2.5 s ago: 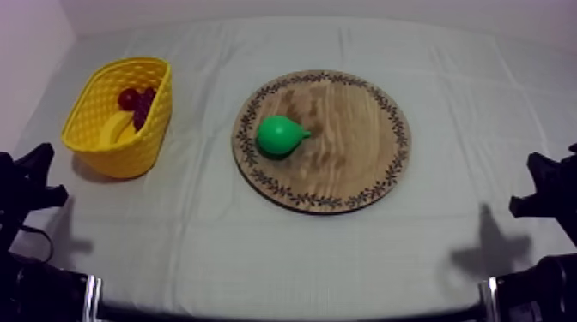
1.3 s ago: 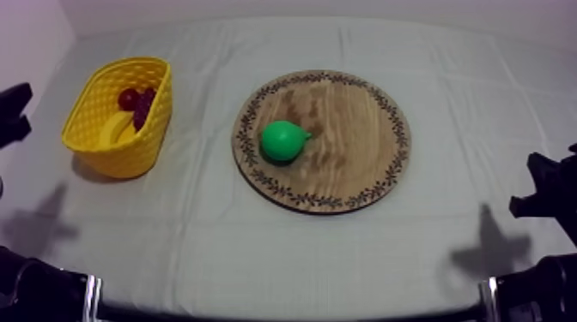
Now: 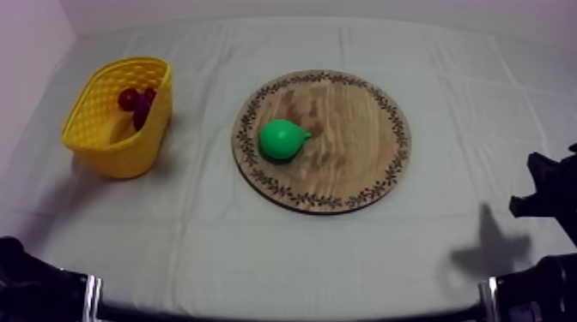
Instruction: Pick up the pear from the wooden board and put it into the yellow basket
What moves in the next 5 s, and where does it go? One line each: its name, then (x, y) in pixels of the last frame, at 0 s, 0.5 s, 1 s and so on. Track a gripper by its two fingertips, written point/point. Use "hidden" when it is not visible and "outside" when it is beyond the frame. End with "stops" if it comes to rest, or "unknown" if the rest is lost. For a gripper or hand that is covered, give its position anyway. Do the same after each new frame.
robot's left gripper: outside (250, 10)/(250, 10) (253, 29)/(254, 30) (219, 20)/(261, 58) (211, 32)/(250, 76) (213, 53)/(247, 96) (228, 86)/(258, 131) (253, 104)/(282, 150) (263, 118)/(291, 162) (264, 121)/(290, 163) (268, 124)/(287, 155)

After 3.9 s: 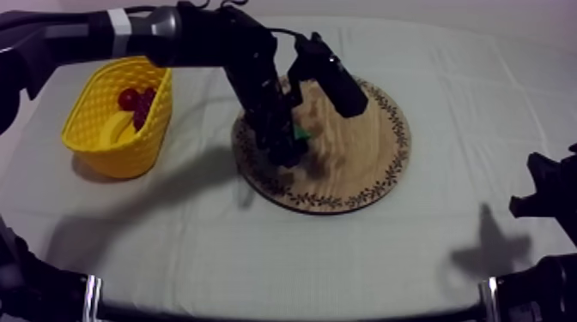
green toy pear: (282, 139) (280, 139) (278, 138) (275, 113) (236, 78) (184, 62) (138, 56) (112, 59) (114, 75) (115, 92) (117, 125)
robot's left gripper: (262, 117)/(289, 162) (264, 120)/(291, 162) (266, 123)/(288, 158) (265, 109)/(285, 138) (226, 68)/(250, 97) (148, 53)/(175, 83) (103, 56)/(136, 71) (104, 70)/(138, 75) (105, 85)/(140, 86) (100, 92)/(139, 95) (90, 71)/(139, 73)

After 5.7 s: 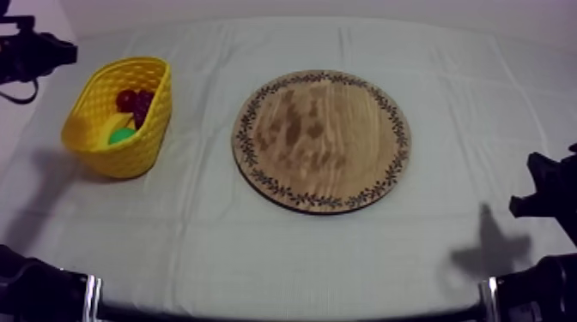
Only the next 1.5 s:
robot's left gripper: (69, 56)/(70, 56) (35, 93)/(35, 93) (44, 142)/(44, 142) (37, 146)/(37, 146)

